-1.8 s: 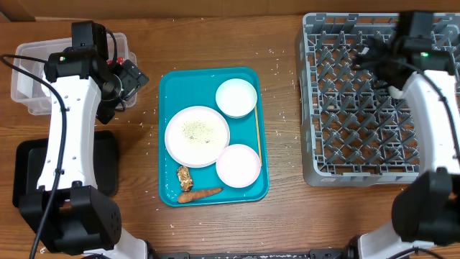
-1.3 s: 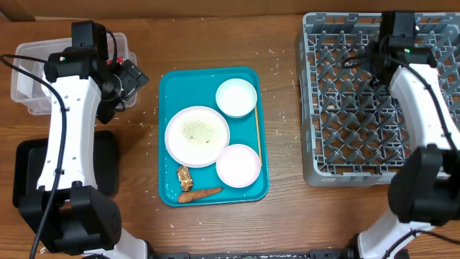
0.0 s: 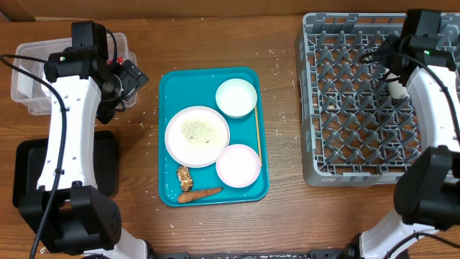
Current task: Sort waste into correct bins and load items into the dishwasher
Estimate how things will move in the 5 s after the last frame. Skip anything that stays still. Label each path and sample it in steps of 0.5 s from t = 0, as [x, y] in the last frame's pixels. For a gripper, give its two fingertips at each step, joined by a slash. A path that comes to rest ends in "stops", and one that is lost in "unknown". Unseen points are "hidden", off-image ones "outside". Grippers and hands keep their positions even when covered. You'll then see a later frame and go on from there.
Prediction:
robot's right gripper: [392, 57]/[392, 57] [396, 71]/[396, 71] [413, 77]/[414, 77] [405, 75]/[406, 75] [405, 71]/[406, 71] [419, 75]/[420, 75] [418, 81]/[418, 81] [296, 42]/[319, 45] [212, 90]/[235, 84] [203, 99]/[224, 92] [212, 100]/[223, 97]

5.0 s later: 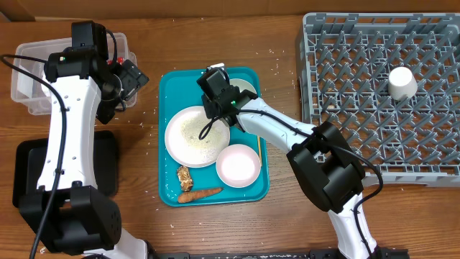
white bowl: [236, 98] [277, 62] [317, 26] [357, 25] [426, 43] [437, 56] [439, 63] [444, 78] [448, 95] stops
robot's right gripper: [212, 100]/[223, 97] [221, 97]/[221, 97] [283, 21]/[283, 21] [351, 26]/[351, 26] [443, 27]/[443, 27] [448, 40]/[448, 40] [451, 47]/[451, 47] outside outside outside outside

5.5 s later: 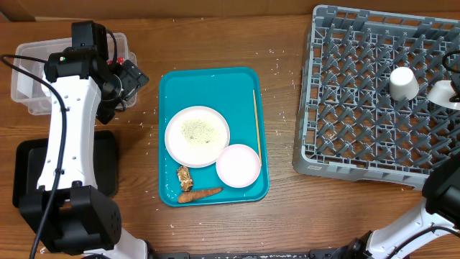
pink bowl: [238, 165] [238, 165] [238, 165] [238, 165] [238, 165] [238, 165] [238, 165] [238, 165] [238, 165] [242, 161] [299, 114]
robot's right gripper: outside outside outside outside [339, 69]/[358, 81] [223, 122]/[257, 112] [201, 159]/[222, 150] [211, 166]/[231, 162] [213, 167]/[225, 165] [218, 165]/[219, 165] [250, 118]/[250, 118]

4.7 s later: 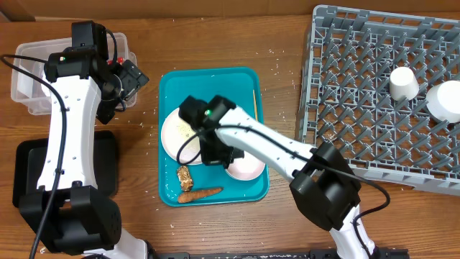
pink bowl: [244, 159] [336, 83] [417, 91] [424, 96] [432, 101] [427, 106] [425, 123] [413, 147] stops
robot's right gripper: [224, 161]/[224, 161] [312, 73]/[312, 73] [419, 76]/[419, 76] [445, 90]/[445, 90] [439, 95]/[439, 95] [433, 100]/[433, 100] [450, 118]/[449, 121] [456, 135]/[456, 141] [417, 91]/[433, 115] [260, 95]/[283, 91] [222, 117]/[254, 113]

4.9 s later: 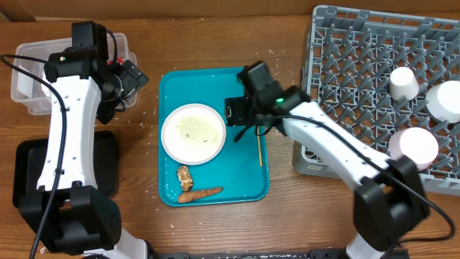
wooden chopstick: [257, 128] [257, 128] [257, 128] [257, 128] [251, 129] [250, 130] [295, 81] [324, 59] [327, 75] hidden hidden
robot's right gripper: [225, 114]/[252, 111] [219, 112]/[250, 108] [228, 118]/[253, 116] [235, 119]/[257, 117] [241, 122]/[255, 120] [250, 122]/[250, 122] [279, 68]/[279, 68] [332, 43]/[332, 43] [317, 57]/[337, 60] [305, 75]/[325, 80] [302, 101]/[315, 104]

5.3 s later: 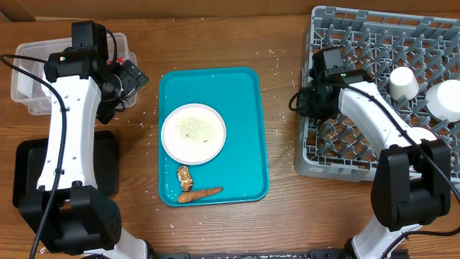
white bowl: [447, 101] [446, 92] [446, 91] [446, 89] [446, 89] [446, 89] hidden hidden hidden hidden hidden
pink bowl: [416, 148] [425, 145] [426, 144] [427, 144] [428, 143] hidden [425, 144] stops
robot's left gripper: [115, 112]/[141, 85] [115, 112]/[141, 85] [115, 112]/[141, 85] [115, 112]/[141, 85] [115, 112]/[141, 85] [115, 112]/[141, 85] [114, 108]/[140, 80] [160, 105]/[187, 86] [217, 123]/[240, 122] [219, 131]/[234, 132] [221, 130]/[222, 130]
robot's right gripper: [302, 110]/[307, 111] [309, 122]/[312, 122] [310, 128]/[317, 128] [305, 97]/[321, 98] [224, 85]/[252, 80] [281, 63]/[316, 71] [349, 54]/[383, 73] stops

